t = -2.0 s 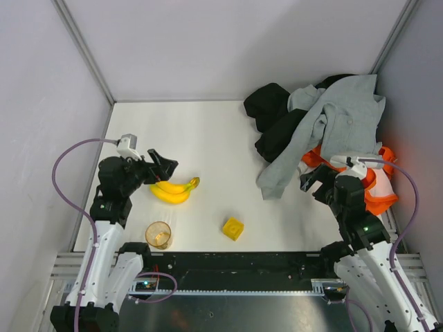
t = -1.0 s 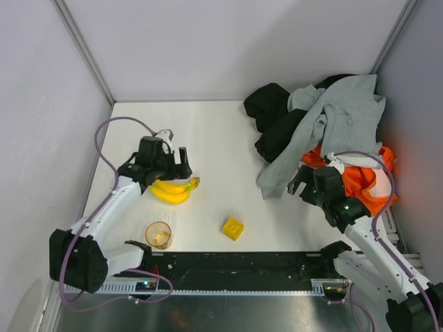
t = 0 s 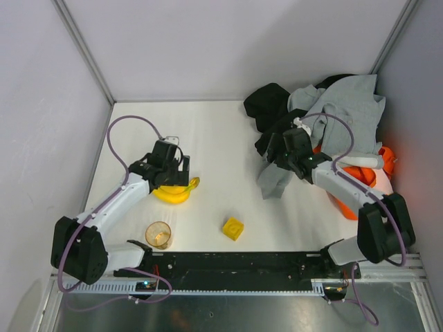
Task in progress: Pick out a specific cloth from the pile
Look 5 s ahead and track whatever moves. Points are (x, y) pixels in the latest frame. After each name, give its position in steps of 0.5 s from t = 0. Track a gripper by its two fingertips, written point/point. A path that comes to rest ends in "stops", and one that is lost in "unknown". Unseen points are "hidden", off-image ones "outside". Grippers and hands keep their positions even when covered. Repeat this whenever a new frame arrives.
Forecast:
grey shirt: (331, 128) (331, 127) (331, 125) (332, 124) (342, 115) (344, 117) (342, 120) (341, 123) (341, 125) stops
black garment: (282, 116) (281, 116) (281, 116) (282, 115) (291, 106) (299, 105) (299, 112) (301, 112) (305, 112) stops
robot's right gripper: (265, 156)/(286, 163) (260, 151)/(280, 158) (272, 153)/(276, 155) (275, 151)/(275, 151) (308, 113)/(308, 113) (350, 110)/(350, 110) (340, 141)/(341, 141) (329, 135)/(347, 145) (327, 146)/(349, 159) (320, 166)/(339, 180) (312, 187)/(326, 205)

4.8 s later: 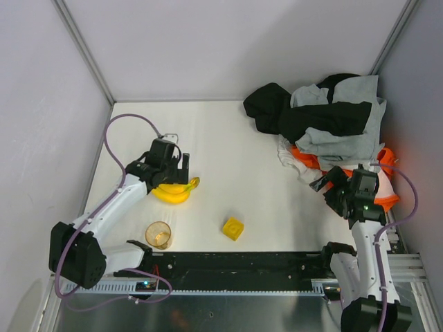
grey shirt: (341, 127) (341, 127) (341, 127) (341, 127) (341, 127) (341, 127) (342, 121) (339, 114) (337, 109) stops
orange cloth: (348, 177) (348, 177) (348, 177) (348, 177) (347, 174) (345, 172) (341, 161) (333, 157) (328, 154) (327, 153) (328, 158)
pale pink cloth: (379, 184) (379, 184) (379, 184) (379, 184) (379, 184) (378, 183) (371, 177) (368, 167) (366, 161) (365, 159) (363, 167)
robot's right gripper: (312, 184)/(327, 200) (321, 188)/(331, 208) (341, 195)/(342, 217) (348, 195)/(348, 216) (343, 191)/(344, 210) (343, 199)/(343, 200) (356, 169)/(356, 170) (362, 126)/(362, 127) (346, 140)/(346, 141) (343, 139)/(344, 140) (331, 139)/(346, 149)

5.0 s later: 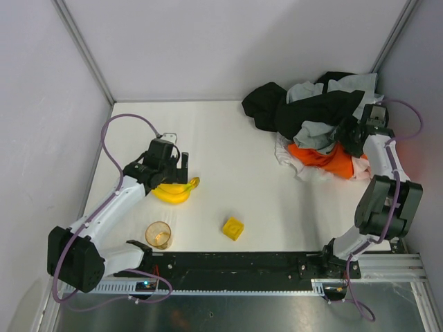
grey shirt: (335, 111) (336, 114) (337, 116) (337, 117) (337, 118) (337, 118) (337, 118) (337, 118) (337, 116) (340, 100) (341, 98)
orange cloth: (328, 158) (338, 165) (346, 171) (348, 170) (349, 171) (349, 170) (347, 167) (344, 165) (343, 164) (347, 142) (347, 142)
pale pink cloth: (363, 167) (372, 166) (381, 167) (380, 169) (379, 169) (380, 172) (380, 175) (379, 177) (379, 178) (372, 162) (363, 158)
robot's left gripper: (161, 175)/(185, 176) (161, 175)/(185, 176) (163, 169)/(187, 170) (175, 164)/(197, 167) (206, 163)/(226, 165) (243, 180)/(263, 188) (241, 183)/(261, 191) (239, 183)/(260, 191) stops
robot's right gripper: (330, 140)/(346, 150) (329, 144)/(348, 157) (314, 162)/(334, 174) (305, 180)/(325, 192) (299, 196)/(319, 208) (317, 190)/(333, 206) (326, 158)/(342, 174) (319, 159)/(331, 170) (324, 162)/(325, 162) (341, 127)/(342, 128) (347, 120)/(348, 121)

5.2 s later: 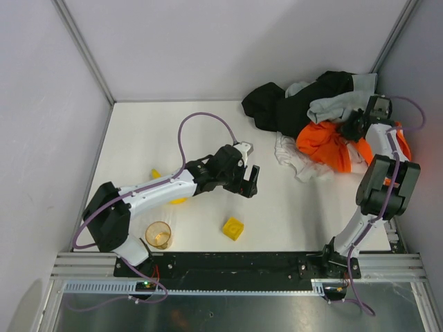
grey shirt: (341, 101) (341, 104) (341, 106) (341, 106) (341, 106) (341, 106) (341, 106) (341, 107) (340, 112) (339, 118) (339, 118)
orange cloth: (345, 146) (345, 148) (344, 150) (344, 150) (344, 150) (344, 150) (344, 151) (344, 152) (343, 159) (338, 166) (337, 168)
white cloth: (303, 158) (303, 158) (303, 158) (303, 158) (304, 159) (305, 160) (305, 160) (305, 160) (295, 149) (284, 123) (273, 132)
pale pink cloth: (360, 160) (359, 161) (358, 163) (358, 163) (358, 163) (358, 163) (358, 164) (357, 165) (354, 171) (350, 177) hidden
robot's left gripper: (236, 183)/(256, 192) (243, 179)/(264, 185) (261, 169)/(280, 168) (281, 164)/(297, 157) (280, 167)/(296, 160) (290, 162)/(300, 158) (297, 164)/(298, 163) (293, 162)/(294, 162) (289, 136)/(290, 136) (270, 105)/(271, 104) (261, 116)/(262, 116)
robot's right gripper: (340, 132)/(341, 133) (336, 138)/(336, 139) (335, 140)/(336, 141) (335, 141)/(335, 142) (334, 141)/(335, 142) (334, 141)/(335, 142) (334, 141)/(334, 142) (334, 142)/(334, 143) (332, 151)/(333, 152) (332, 161)/(334, 164) (327, 159)/(338, 173)

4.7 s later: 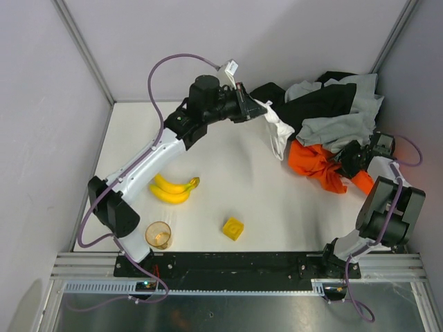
white cloth: (278, 129) (269, 134) (260, 141) (245, 144) (220, 134) (200, 128) (191, 134) (189, 142) (188, 145) stops
robot's left gripper: (265, 110)/(266, 110) (255, 116)/(256, 116) (249, 124)/(250, 124) (234, 131)/(235, 130) (206, 119)/(207, 119) (182, 103)/(182, 102) (184, 133)/(185, 132) (183, 159)/(184, 159) (178, 162)/(183, 156) (173, 159)/(185, 147) (173, 158)/(185, 146)
robot's right gripper: (329, 160)/(336, 170) (327, 158)/(340, 173) (316, 157)/(332, 171) (302, 166)/(320, 177) (289, 183)/(307, 193) (276, 188)/(294, 196) (271, 189)/(290, 196) (270, 194)/(289, 201) stops

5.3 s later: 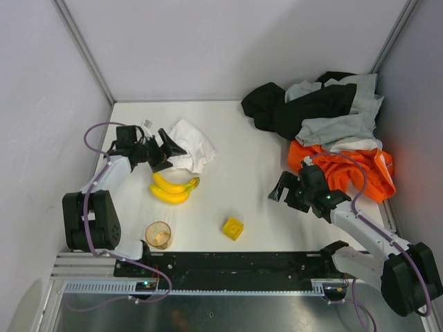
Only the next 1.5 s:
robot's left gripper: (173, 164)/(186, 152) (164, 177)/(183, 170) (143, 176)/(167, 171) (136, 171)/(160, 167)
robot's right gripper: (270, 196)/(288, 203) (271, 197)/(290, 204) (284, 196)/(305, 204) (307, 181)/(328, 190)

